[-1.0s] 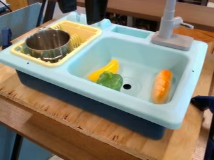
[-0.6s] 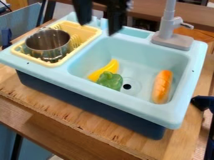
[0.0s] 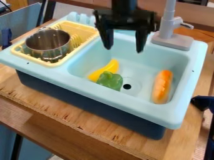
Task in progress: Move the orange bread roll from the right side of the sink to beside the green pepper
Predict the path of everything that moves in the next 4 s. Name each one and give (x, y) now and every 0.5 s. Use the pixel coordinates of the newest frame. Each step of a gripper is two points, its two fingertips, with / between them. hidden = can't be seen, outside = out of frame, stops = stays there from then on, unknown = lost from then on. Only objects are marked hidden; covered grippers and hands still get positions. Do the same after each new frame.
orange bread roll: (162, 87) (162, 87) (162, 87) (159, 87) (154, 87) (145, 82) (127, 72) (123, 71) (124, 75)
green pepper: (110, 82) (110, 82) (110, 82) (110, 82) (110, 82) (109, 82) (105, 80) (107, 81) (107, 81)
black robot gripper: (108, 49)/(139, 52) (128, 64)/(157, 67) (140, 77)/(167, 81) (142, 85)/(166, 89) (144, 87)/(164, 91) (137, 82)/(155, 86) (119, 73)/(136, 76) (115, 71)/(132, 75) (115, 77)/(134, 82)

